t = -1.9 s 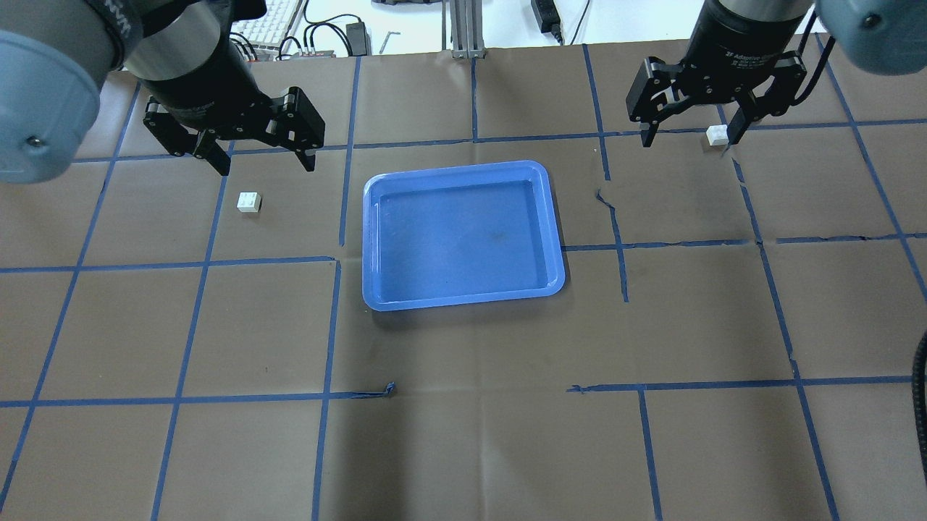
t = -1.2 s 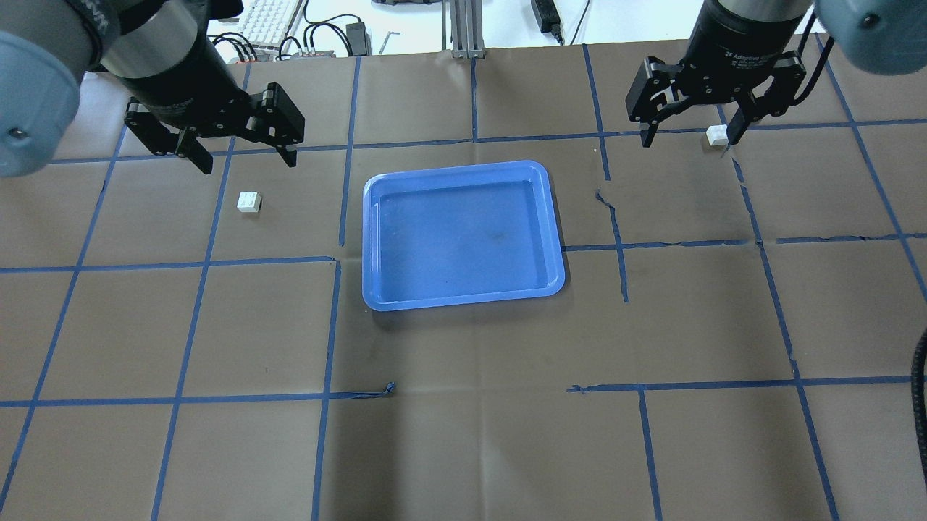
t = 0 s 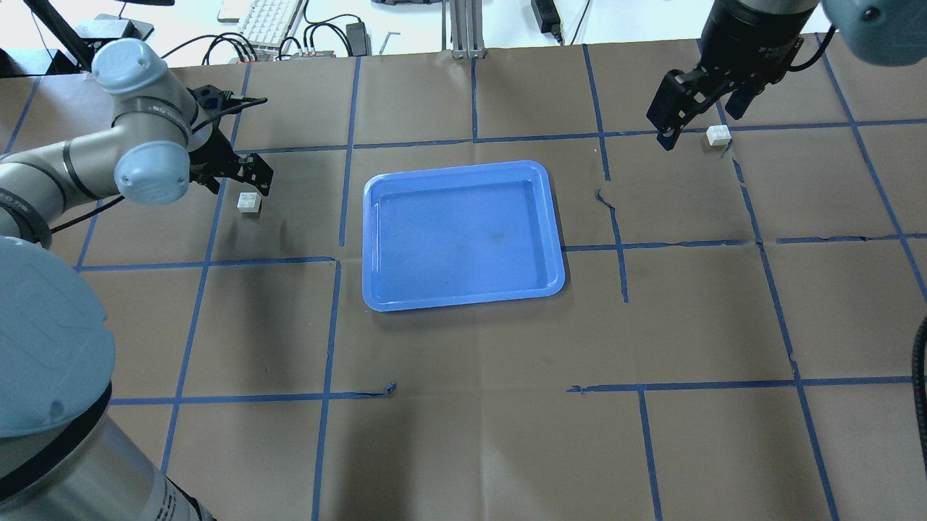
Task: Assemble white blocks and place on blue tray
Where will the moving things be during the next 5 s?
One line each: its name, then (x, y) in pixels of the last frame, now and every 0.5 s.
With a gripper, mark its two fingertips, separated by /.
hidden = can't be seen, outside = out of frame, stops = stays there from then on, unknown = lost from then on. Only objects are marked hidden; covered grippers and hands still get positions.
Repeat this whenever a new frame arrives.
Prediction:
white block: (249, 203) (249, 203) (246, 200) (282, 174) (383, 189) hidden hidden hidden (450, 240) stops
white block: (717, 136) (717, 136) (717, 136) (717, 136) (717, 136) (717, 136) (717, 136) (718, 138) (722, 132) (727, 112) (708, 118)
robot's left gripper: (219, 189)/(265, 190) (230, 197)/(269, 199) (241, 194)/(257, 195) (273, 166)/(289, 171) (389, 172)/(399, 186) (449, 209)/(453, 227) (455, 227)/(456, 244) (454, 227)/(456, 253) (440, 195)/(445, 241) (359, 183)/(378, 235) (283, 196)/(327, 243)
robot's right gripper: (668, 143)/(730, 114) (725, 133)/(753, 89) (775, 97)/(767, 51) (788, 83)/(773, 41) (767, 119)/(753, 80) (743, 142)/(729, 104) (733, 156)/(719, 121) (727, 153)/(718, 129) (727, 142)/(721, 127) (732, 121)/(727, 106) (712, 128)/(705, 113)

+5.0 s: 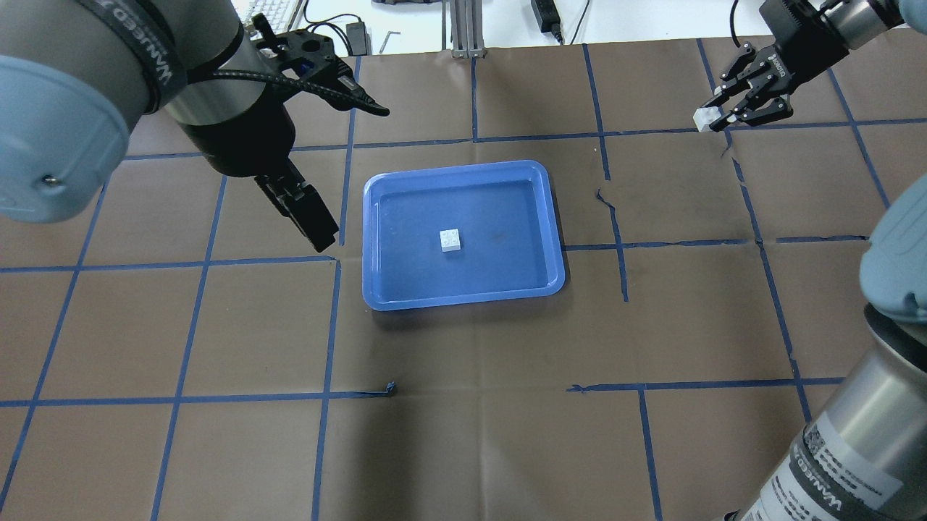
white block: (707, 119) (629, 155) (552, 191) (506, 216) (483, 231) (475, 237) (469, 238) stops
robot's left gripper: (279, 196)/(325, 242) (213, 168)/(289, 175) (201, 144)/(278, 138) (207, 150)/(284, 145) stops
robot's right gripper: (709, 130)/(702, 115) (639, 164)/(634, 147) (551, 201)/(548, 184) (497, 231)/(497, 213) (480, 242)/(480, 225) (475, 246)/(475, 229) (470, 247)/(470, 230) stops

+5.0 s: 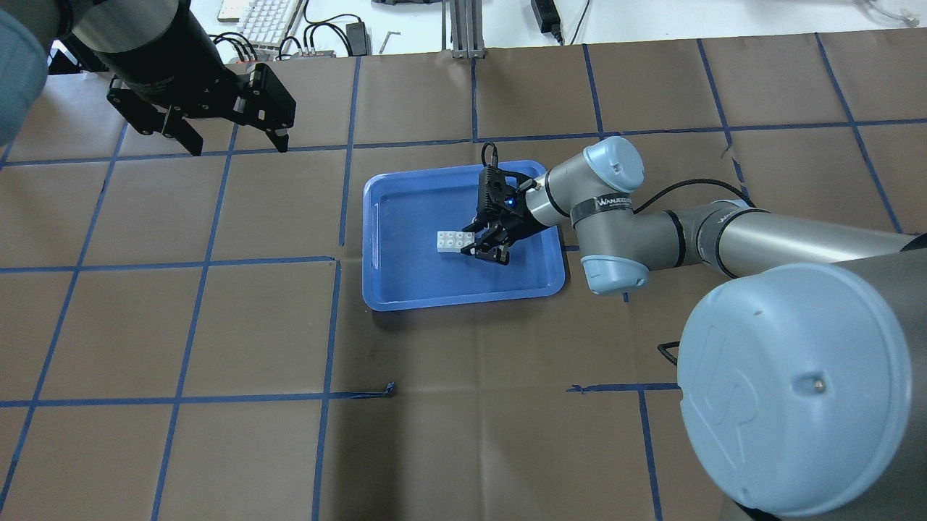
robot's right gripper: (466, 252)/(467, 235) (463, 253)/(464, 236) (463, 252)/(464, 235) (463, 250)/(463, 234) (463, 254)/(464, 232) (462, 250)/(465, 225) (476, 223)/(483, 179) (535, 183)/(547, 142) (604, 159)/(636, 126) (642, 143)/(706, 130) (642, 130)/(722, 132)

